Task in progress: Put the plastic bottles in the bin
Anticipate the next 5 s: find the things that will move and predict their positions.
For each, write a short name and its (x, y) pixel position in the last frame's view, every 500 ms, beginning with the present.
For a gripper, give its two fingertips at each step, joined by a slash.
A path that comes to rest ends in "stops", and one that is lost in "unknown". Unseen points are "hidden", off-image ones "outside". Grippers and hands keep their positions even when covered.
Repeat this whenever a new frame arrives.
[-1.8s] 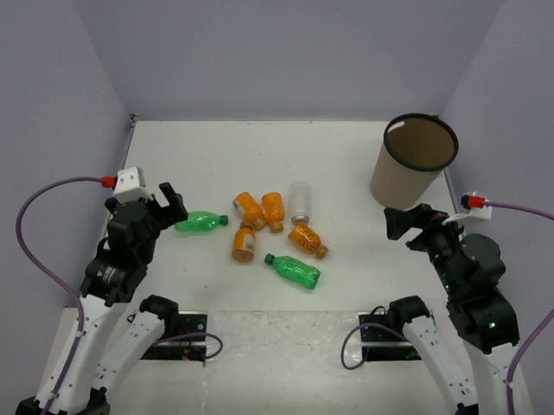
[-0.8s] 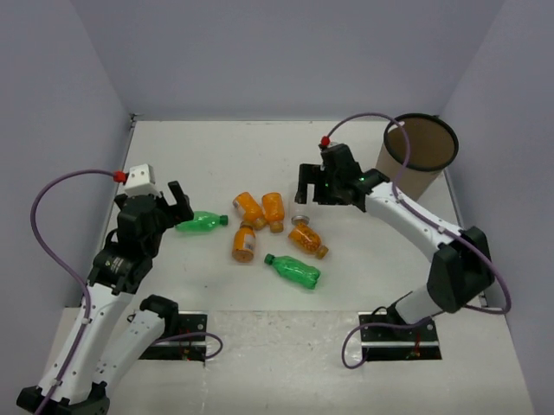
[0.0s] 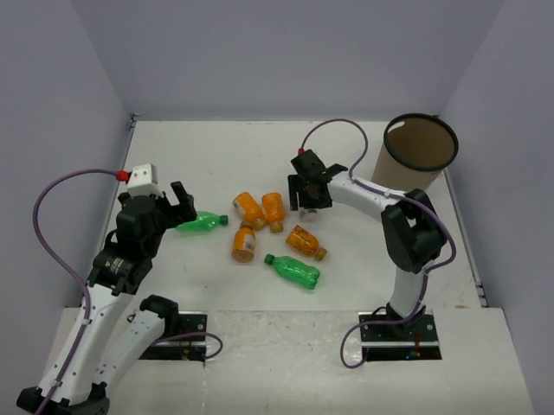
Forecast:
clear plastic bottle: (306, 199) hidden (414, 145) hidden hidden hidden hidden hidden hidden hidden hidden
orange bottle: (306, 243) (304, 245) (304, 246) (304, 246) (304, 246) (304, 246) (313, 231) (370, 177) (417, 141) (409, 156) hidden
robot's right gripper: (296, 208)/(317, 206) (371, 119)/(399, 125) (411, 135)/(437, 145) (406, 125)/(442, 137) (297, 235)/(323, 219) (289, 251)/(312, 233) (307, 238)/(322, 230) (363, 144)/(384, 145) (416, 124)/(448, 135) (314, 175)/(345, 164) (288, 281)/(308, 257)

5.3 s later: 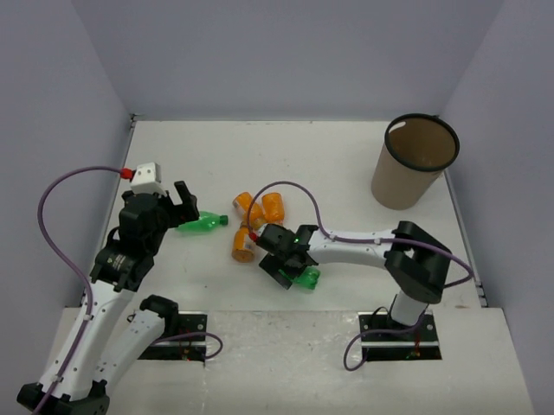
green bottle: (293, 271) (322, 209) (427, 131) hidden hidden hidden hidden hidden hidden hidden hidden
green bottle: (200, 222) (200, 222) (200, 222) (200, 222) (200, 222) (200, 222) (201, 220) (209, 200) (231, 205) (301, 179) (393, 129)
robot's left gripper: (161, 203)/(195, 197) (161, 203)/(194, 197) (161, 203)/(195, 197) (161, 204)/(194, 197) (169, 226)/(189, 200) (184, 238)/(194, 210) (184, 231)/(188, 210) (181, 224)/(187, 207) (229, 188)/(240, 186) (235, 192)/(246, 195) (171, 166)/(202, 159)
robot's right gripper: (287, 281)/(303, 261) (302, 228)/(317, 217) (438, 112)/(458, 121) (422, 112)/(456, 126) (389, 126)/(424, 134) (370, 134)/(402, 136) (362, 136)/(391, 136) (297, 174)/(318, 161) (236, 227)/(249, 213) (227, 221)/(235, 212) (337, 145)/(354, 147)

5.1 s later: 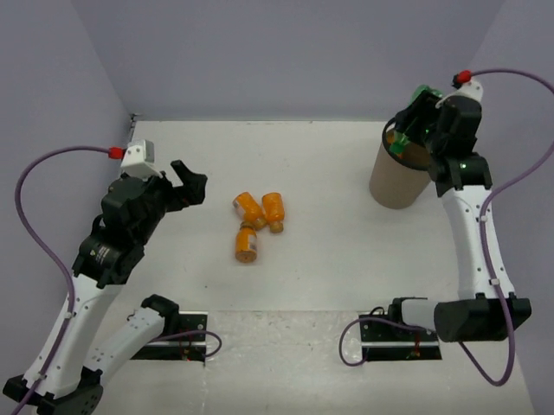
green bottle: (415, 118) (438, 122) hidden hidden hidden hidden hidden hidden hidden hidden hidden
orange bottle: (249, 210) (249, 210) (249, 210) (249, 210) (248, 210) (243, 205) (252, 193) (264, 191) (286, 178) (374, 141) (435, 130)
orange bottle: (246, 243) (246, 243) (246, 243) (246, 243) (245, 243) (240, 245) (241, 248) (243, 250) (243, 250) (239, 248) (231, 247)
robot's left gripper: (173, 181)/(205, 176) (176, 199)/(209, 198) (205, 211)/(236, 210) (226, 211)/(252, 199) (234, 212)/(253, 201) (232, 207)/(246, 197) (241, 177)/(256, 167) (258, 188)/(272, 180) (249, 178)/(274, 166) (181, 174)/(215, 161) (200, 221)/(233, 219)
robot's right gripper: (399, 115)/(418, 124) (424, 122)/(447, 135) (403, 107)/(437, 120) (355, 169)/(385, 174) (352, 170)/(382, 172) (347, 173)/(376, 174) (294, 207)/(310, 200) (259, 215)/(266, 211) (265, 210)/(272, 206) (396, 145)/(408, 150) (413, 137)/(444, 153)

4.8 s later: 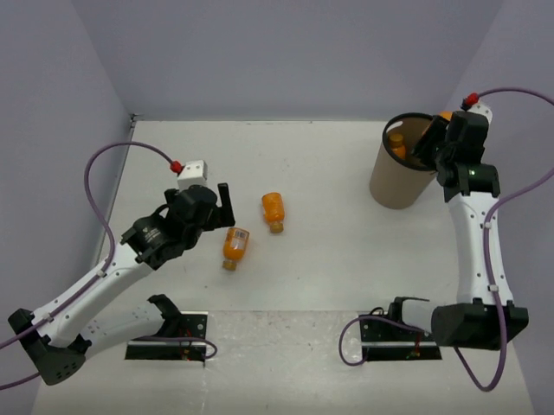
orange bottle: (435, 130) hidden hidden (421, 158) (421, 158) (421, 158) (421, 158) (421, 158) (421, 158) (421, 158) hidden
orange bottle: (235, 247) (224, 246) (223, 245) (223, 243) (231, 234) (244, 223) (255, 213) (270, 198) (330, 171) (392, 154) hidden
robot's left gripper: (196, 211)/(230, 207) (205, 233)/(238, 233) (199, 245)/(225, 241) (209, 244)/(222, 241) (228, 210)/(244, 202) (260, 216)/(267, 212) (257, 211)/(263, 210) (253, 203)/(268, 201) (221, 194)/(250, 186) (237, 217)/(267, 215) (253, 218)/(283, 213)
robot's right gripper: (416, 145)/(434, 154) (396, 132)/(431, 144) (375, 160)/(408, 166) (365, 169)/(396, 172) (289, 252)/(302, 241) (256, 238)/(265, 227) (246, 239)/(252, 232) (252, 233)/(258, 229) (373, 151)/(385, 156) (409, 126)/(441, 141) (370, 158)/(402, 165)

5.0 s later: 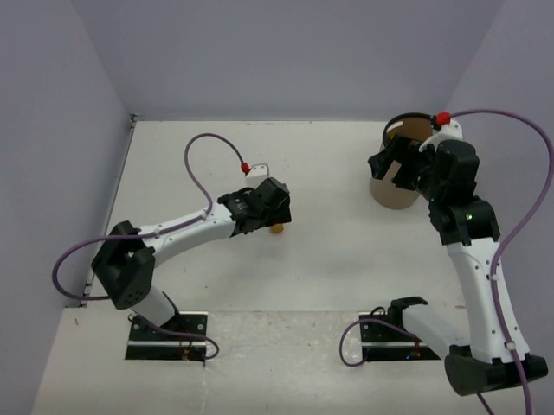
orange bottle: (274, 211) (273, 211) (264, 213) (270, 222) (277, 231) (273, 219) (345, 161) (411, 126) (419, 124) (414, 132) (408, 141)
robot's left gripper: (253, 218)/(283, 213) (254, 206)/(279, 199) (255, 208)/(268, 203) (283, 215)/(293, 212) (277, 217)/(285, 216) (264, 211)/(279, 208) (226, 186)/(253, 173) (184, 209)/(218, 201) (168, 225)/(204, 220) (160, 218)/(195, 209) (139, 214)/(174, 201)
robot's right gripper: (370, 158)/(402, 166) (353, 193)/(380, 194) (323, 234)/(339, 228) (284, 254)/(292, 244) (266, 252)/(274, 243) (263, 244)/(268, 241) (305, 195)/(314, 195) (406, 133)/(416, 141) (405, 122)/(428, 140) (366, 147)/(400, 148) (388, 194)/(424, 197)

